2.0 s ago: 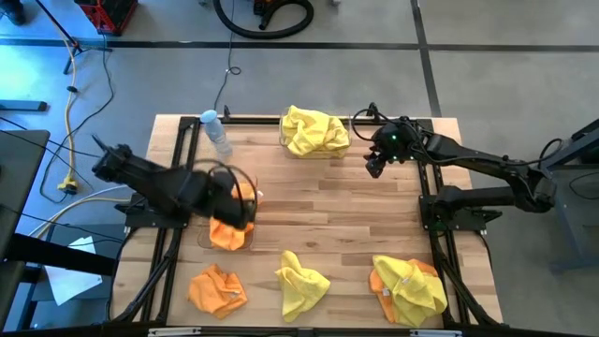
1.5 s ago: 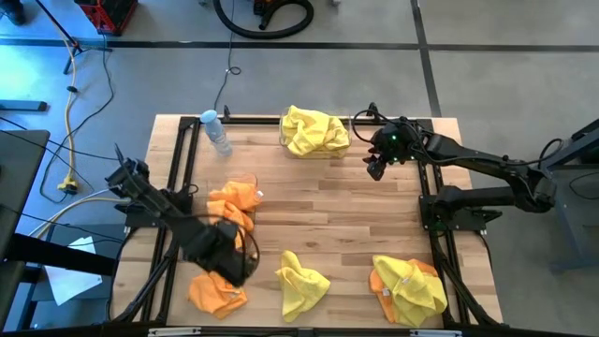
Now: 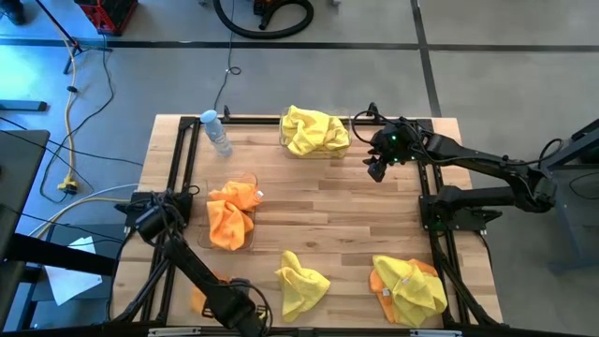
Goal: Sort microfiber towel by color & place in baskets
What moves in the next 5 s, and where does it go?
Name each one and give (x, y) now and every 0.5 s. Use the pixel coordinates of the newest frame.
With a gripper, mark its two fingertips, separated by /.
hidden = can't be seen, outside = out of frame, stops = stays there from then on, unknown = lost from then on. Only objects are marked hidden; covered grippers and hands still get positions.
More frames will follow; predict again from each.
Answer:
orange microfiber towel: (215, 294) (224, 266) (232, 239) (241, 212) (225, 187) (236, 204) (235, 208) stops
robot's left gripper: (235, 317)/(236, 317) (244, 304)/(244, 304) (257, 241)/(257, 241) (220, 187)/(220, 187) (197, 162)/(197, 162) (220, 193)/(220, 193) (237, 208)/(237, 208) (235, 213)/(235, 216) (229, 205)/(233, 214) (241, 198)/(244, 207) (240, 198)/(244, 207)

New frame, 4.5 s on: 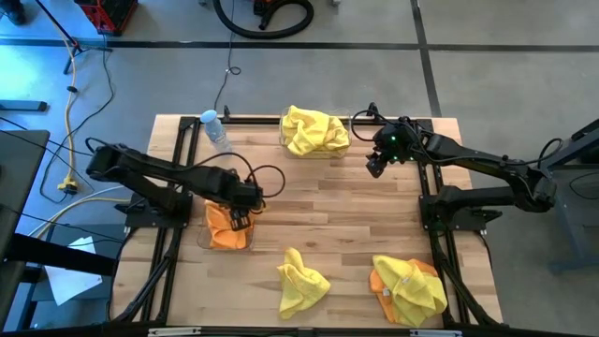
yellow microfiber towel: (301, 285) (301, 285) (301, 285) (301, 285) (301, 285) (301, 284) (300, 283) (299, 283) (314, 230) (328, 171) (329, 136)
robot's left gripper: (241, 198)/(244, 207) (240, 198)/(244, 207) (244, 195)/(249, 204) (245, 200)/(250, 209) (238, 194)/(241, 204) (226, 191)/(229, 201) (225, 193)/(228, 203) (225, 198)/(226, 209) (226, 193)/(228, 203) (234, 175)/(238, 185) (246, 154)/(252, 162)
robot's right gripper: (366, 157)/(373, 150) (367, 157)/(373, 150) (366, 159)/(372, 152) (358, 165)/(363, 158) (344, 186)/(349, 176) (320, 243)/(324, 232) (314, 287)/(313, 275) (307, 284)/(307, 274) (329, 235)/(329, 234) (338, 172)/(338, 172) (342, 139)/(342, 139)

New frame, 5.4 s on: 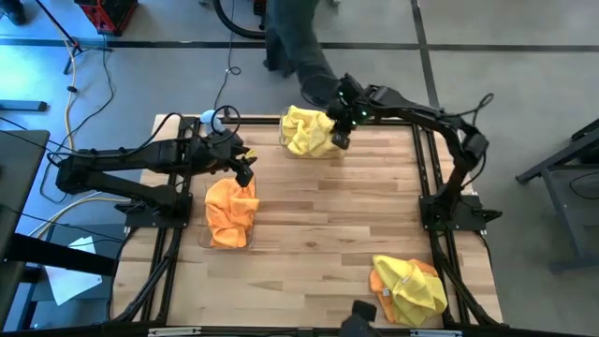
yellow microfiber towel: (412, 289) (412, 289) (412, 289) (412, 289) (412, 289) (412, 289) (412, 289) (402, 273) (392, 256) (369, 213) (339, 137)
orange microfiber towel: (400, 287) (400, 287) (400, 287) (400, 287) (400, 287) (400, 287) (400, 287) (394, 280) (389, 273) (385, 265) (383, 259)
robot's left gripper: (250, 150)/(256, 158) (251, 149)/(257, 157) (251, 149)/(257, 157) (251, 149)/(257, 157) (252, 150)/(257, 159) (251, 158)/(255, 168) (252, 160)/(255, 170) (252, 160)/(255, 170) (252, 161)/(255, 171) (253, 162)/(257, 171) (256, 153)/(260, 162)
robot's right gripper: (332, 131)/(332, 131) (322, 125)/(323, 124) (320, 137)/(321, 134) (326, 129)/(330, 121) (343, 148)/(349, 141) (371, 205)/(379, 201) (393, 256)/(402, 252) (394, 271)/(402, 265) (388, 252)/(388, 252) (374, 183)/(374, 183) (351, 97)/(351, 97)

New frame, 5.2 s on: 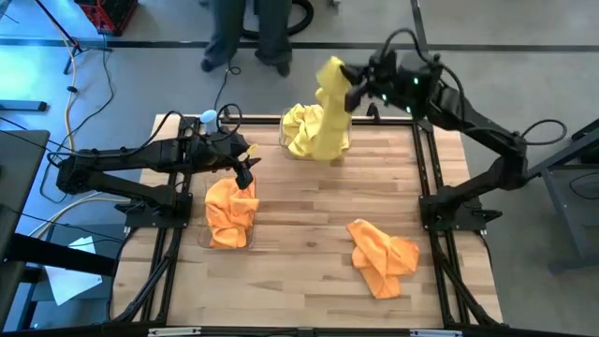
yellow microfiber towel: (331, 110) (324, 110) (319, 104) (316, 115) (315, 128) stops
robot's left gripper: (255, 149)/(260, 158) (252, 142)/(258, 151) (249, 136)/(255, 144) (247, 135)/(254, 143) (246, 136)/(252, 144) (245, 136)/(252, 143) (245, 136)/(252, 144) (241, 140)/(248, 148) (243, 145)/(249, 153) (257, 160)/(261, 170) (284, 193)/(288, 203)
robot's right gripper: (340, 68)/(340, 68) (330, 62)/(330, 62) (341, 39)/(341, 39) (324, 96)/(324, 96) (313, 113)/(313, 113) (311, 138)/(311, 138) (310, 135)/(313, 131) (321, 140)/(326, 136) (357, 186)/(363, 184) (377, 231)/(384, 229) (381, 242)/(383, 241)

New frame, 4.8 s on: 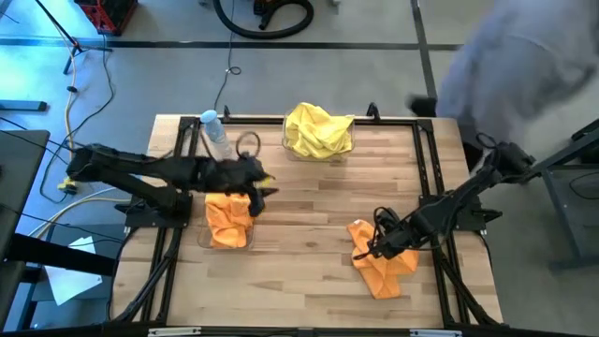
orange microfiber towel: (383, 257) (378, 257) (353, 241) (346, 238) (339, 236) (296, 212) (256, 198) (235, 206) (229, 211) stops
robot's left gripper: (274, 178)/(277, 188) (302, 210)/(306, 220) (330, 224)/(332, 237) (339, 216)/(341, 229) (339, 224)/(339, 225) (293, 199)/(293, 199) (230, 172)/(230, 172) (212, 184)/(212, 184) (232, 206)/(232, 206) (230, 212)/(233, 218) (229, 207)/(233, 217)
robot's right gripper: (378, 243)/(384, 239) (368, 237)/(368, 237) (346, 230)/(346, 230) (340, 226)/(340, 226) (337, 214)/(337, 212) (365, 212)/(368, 204) (369, 223)/(372, 216) (365, 219)/(369, 213) (360, 207)/(364, 202) (359, 201)/(363, 196) (359, 200)/(364, 195)

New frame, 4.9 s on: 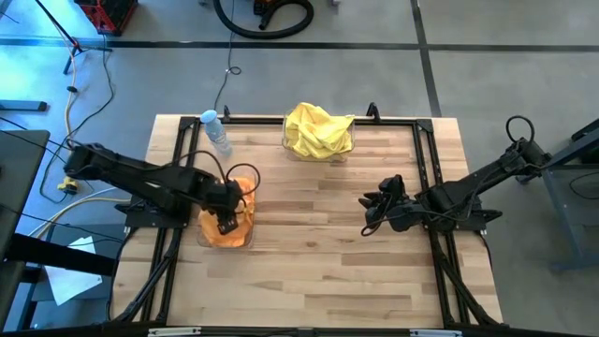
robot's left gripper: (231, 208)/(235, 218) (221, 197)/(225, 208) (240, 182)/(240, 183) (241, 190)/(241, 190) (237, 190)/(237, 190) stops
robot's right gripper: (359, 200)/(363, 195) (359, 199)/(364, 195) (359, 197)/(364, 193) (359, 191)/(364, 187) (359, 190)/(364, 185) (364, 195)/(366, 192) (363, 208)/(363, 208) (365, 206)/(365, 206) (377, 200)/(377, 200) (376, 192)/(376, 192) (375, 194)/(375, 194)

